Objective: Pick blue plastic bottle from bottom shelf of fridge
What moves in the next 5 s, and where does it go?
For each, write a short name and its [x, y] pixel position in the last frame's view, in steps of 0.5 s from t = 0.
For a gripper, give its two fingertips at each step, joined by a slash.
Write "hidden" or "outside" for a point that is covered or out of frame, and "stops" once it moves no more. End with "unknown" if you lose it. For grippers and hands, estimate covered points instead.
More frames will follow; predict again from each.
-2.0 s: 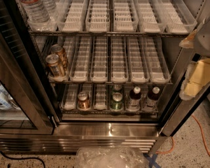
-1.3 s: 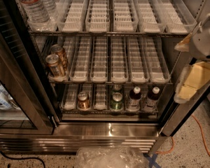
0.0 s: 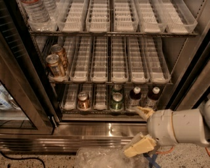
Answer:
robot gripper with yellow fingers: [124, 154]/[133, 108] [121, 153]/[131, 107] [117, 148]/[134, 105] [113, 138]/[136, 102] [114, 123]/[143, 94] [114, 121]/[145, 97] [114, 120]/[145, 97] [110, 115]/[145, 95] [106, 111]/[144, 93] [105, 112]/[141, 105] [104, 114]/[138, 117]

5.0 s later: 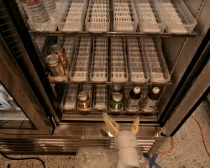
robot gripper with yellow fingers: [104, 114]/[138, 117] [108, 123]/[140, 131] [112, 129]/[145, 137] [111, 128]/[145, 136] [107, 128]/[140, 137] [102, 129]/[134, 137] [100, 129]/[132, 138] [102, 127]/[135, 136] [105, 124]/[138, 136] [107, 124]/[140, 138] [107, 125]/[141, 138]

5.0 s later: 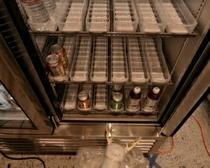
robot gripper with yellow fingers: [107, 125]/[141, 138] [108, 126]/[143, 135] [111, 126]/[147, 131] [111, 124]/[147, 125] [111, 116]/[146, 119] [112, 110]/[147, 114] [115, 109]/[149, 114] [118, 107]/[144, 111] [119, 106]/[143, 110] [123, 106]/[140, 109] [121, 106]/[142, 109]

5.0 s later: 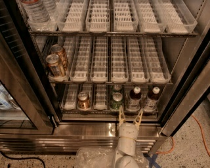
robot gripper with yellow fingers: [121, 106]/[142, 109] [123, 106]/[140, 109] [125, 110]/[141, 113] [123, 115]/[145, 119] [119, 115]/[148, 121] [122, 114]/[145, 119] [125, 114]/[142, 117] [127, 114]/[139, 116] [123, 113]/[142, 116] [123, 109]/[142, 113] [122, 106]/[142, 109]

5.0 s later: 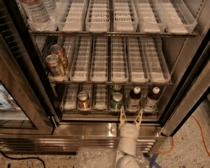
robot gripper with yellow fingers: [122, 106]/[142, 109] [124, 103]/[141, 106] [124, 100]/[141, 103] [125, 95]/[141, 98] [126, 91]/[142, 94] [126, 91]/[142, 94] [126, 92]/[141, 94] [126, 94]/[141, 96] [126, 96]/[142, 98] [126, 97]/[142, 99] [124, 98]/[141, 96]

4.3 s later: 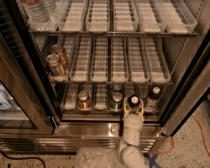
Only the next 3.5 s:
dark drink bottle with white cap: [134, 104] [133, 103] [133, 102] [134, 102] [140, 104] [144, 102] [148, 99] [150, 97]
robot gripper with yellow fingers: [126, 97]/[142, 99] [125, 98]/[141, 97] [124, 98]/[141, 95] [125, 100]/[142, 94] [131, 108]/[147, 97] [135, 106]/[151, 93] [138, 104]/[154, 90] [141, 102]/[156, 88]

